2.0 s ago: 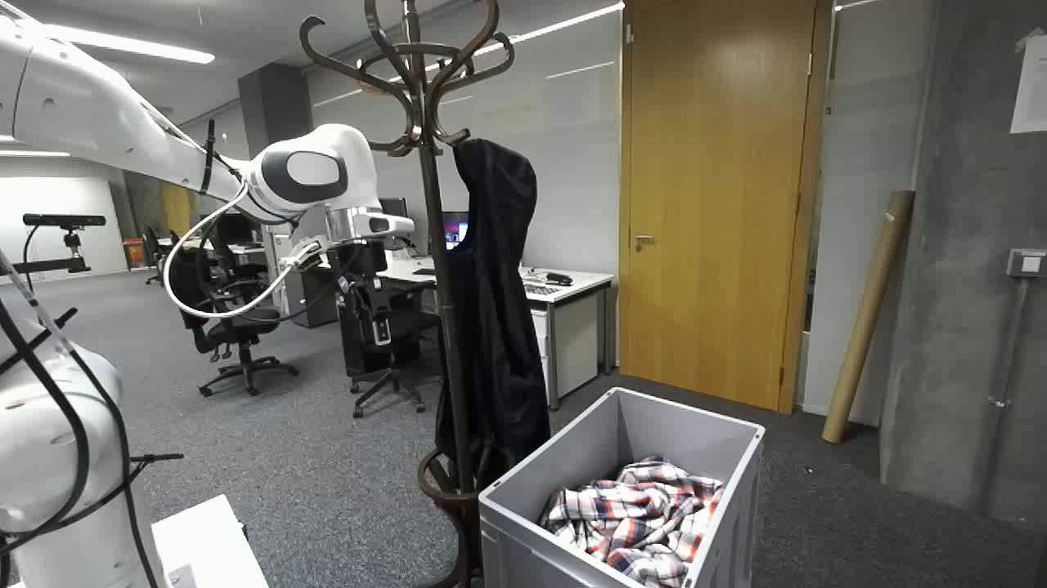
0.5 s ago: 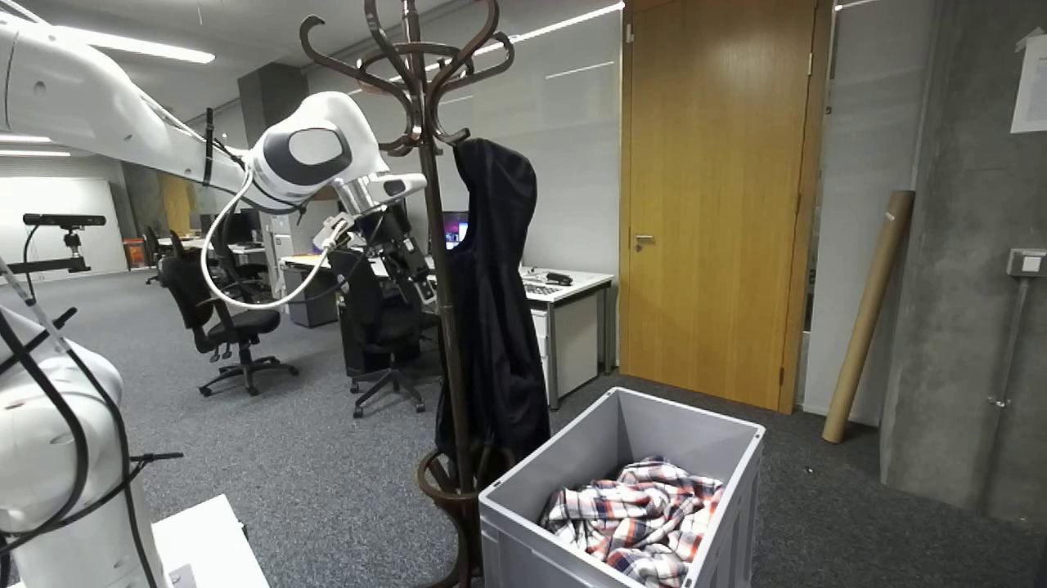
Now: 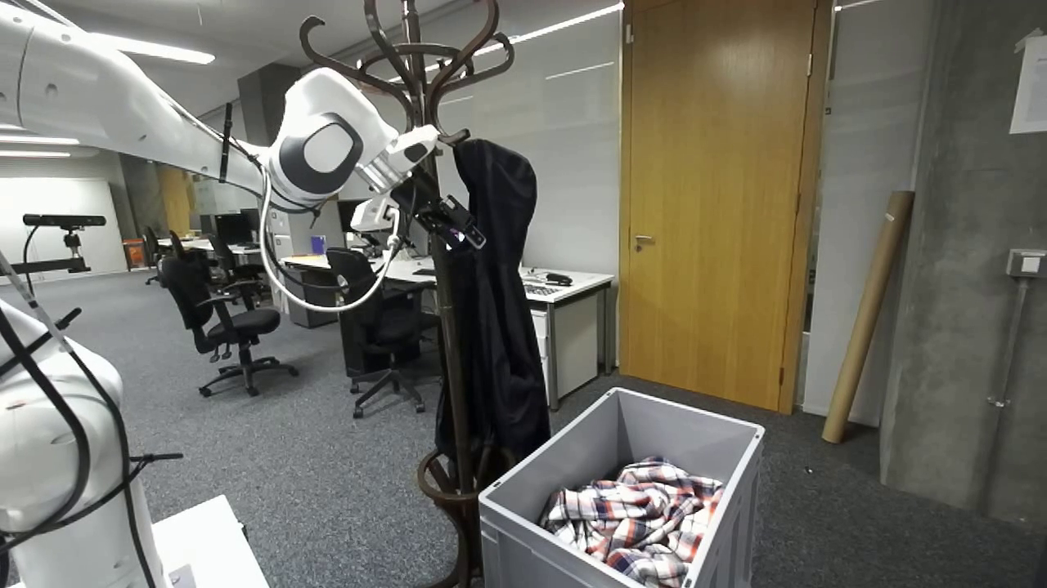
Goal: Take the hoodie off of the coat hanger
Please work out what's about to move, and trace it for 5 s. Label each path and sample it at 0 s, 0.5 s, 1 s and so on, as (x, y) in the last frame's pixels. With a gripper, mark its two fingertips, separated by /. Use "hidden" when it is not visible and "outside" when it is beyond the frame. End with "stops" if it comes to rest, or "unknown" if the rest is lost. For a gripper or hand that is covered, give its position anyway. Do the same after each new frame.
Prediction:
gripper: (482, 243)/(458, 244) (487, 208)/(458, 210) (485, 221)/(457, 223) (473, 199)/(444, 200) (466, 180)/(435, 182) (464, 162)/(431, 165) (465, 167)/(430, 169) (449, 179)/(414, 181) (435, 173)/(399, 174) (433, 157)/(396, 159) (429, 154)/(392, 157)

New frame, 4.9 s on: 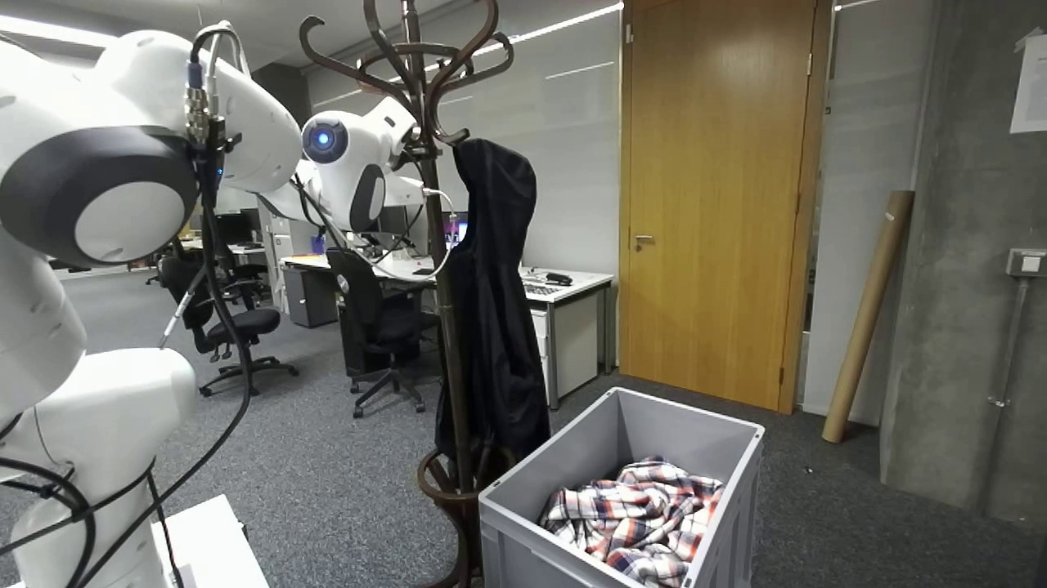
gripper: (430, 154)/(393, 158) (431, 149)/(394, 155) (435, 142)/(400, 151) (426, 148)/(392, 157) (420, 146)/(386, 156) (416, 140)/(381, 152) (408, 138)/(374, 151) (404, 138)/(369, 151) (393, 141)/(358, 153) (380, 146)/(345, 157) (373, 152)/(338, 164)

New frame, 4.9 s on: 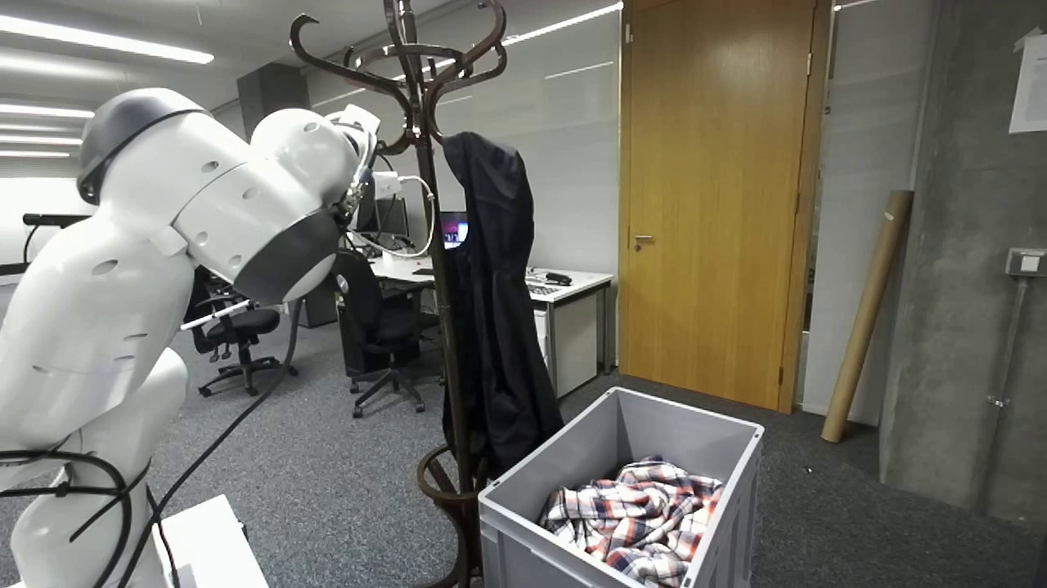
gripper: (375, 150)/(340, 162) (367, 161)/(332, 172) (372, 182)/(338, 193) (376, 196)/(341, 210) (388, 196)/(355, 216) (407, 189)/(373, 210) (420, 178)/(386, 198) (433, 168)/(401, 188) stops

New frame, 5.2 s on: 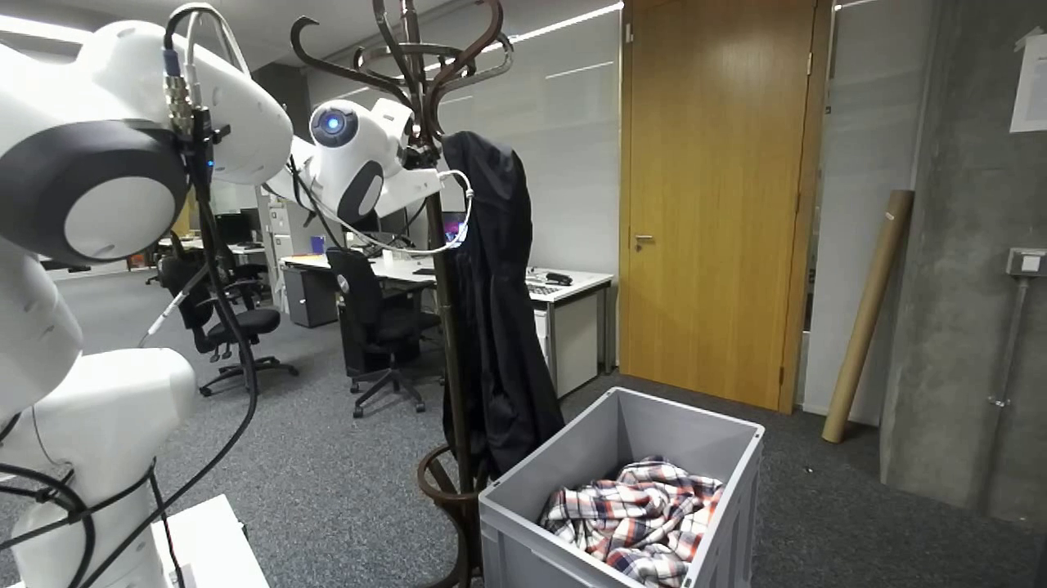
black hoodie: (497, 317) (497, 317) (497, 317) (497, 317) (496, 317) (496, 317) (495, 317) (492, 321) (487, 326) (483, 329) (479, 332)
gripper: (433, 163)/(399, 180) (432, 148)/(399, 166) (424, 143)/(392, 161) (415, 136)/(384, 155) (411, 132)/(380, 152) (411, 134)/(379, 152) (409, 136)/(376, 153) (399, 140)/(366, 156) (389, 146)/(356, 161) (380, 161)/(347, 175) (377, 178)/(345, 191)

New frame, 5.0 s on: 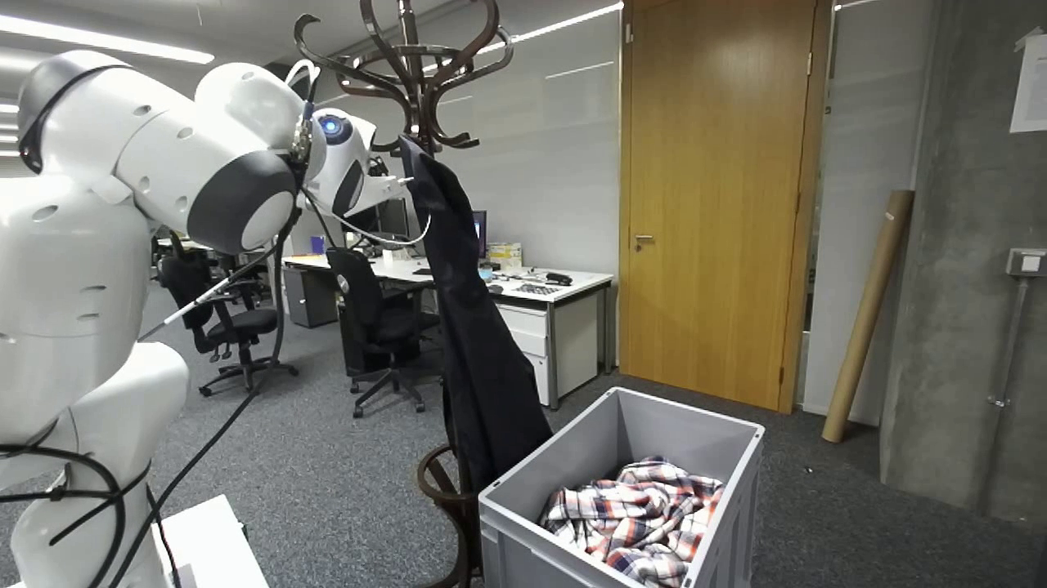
gripper: (377, 178)/(345, 191) (385, 200)/(354, 216) (371, 222)/(337, 237) (377, 215)/(341, 234) (383, 195)/(346, 217) (396, 161)/(358, 188) (417, 160)/(379, 188) (422, 126)/(387, 155) (424, 95)/(388, 123) (416, 110)/(377, 130) (423, 126)/(385, 143)

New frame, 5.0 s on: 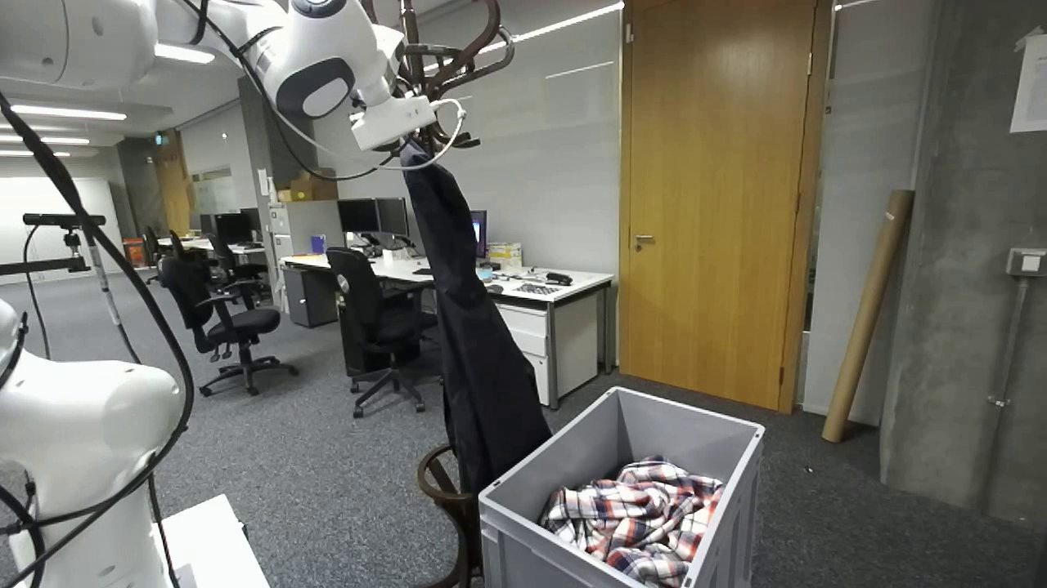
black hoodie: (479, 332) (479, 332) (481, 332) (475, 341) (466, 358) (444, 366) (411, 336) (464, 349) (501, 376) (484, 377) (474, 377)
gripper: (423, 126)/(385, 143) (429, 134)/(392, 150) (425, 145)/(408, 152) (409, 149)/(408, 150) (405, 147)/(404, 148) (417, 120)/(416, 120) (443, 64)/(443, 65) (497, 72)/(496, 73) (505, 133)/(504, 133) (503, 126)/(503, 127) (515, 128)/(515, 128)

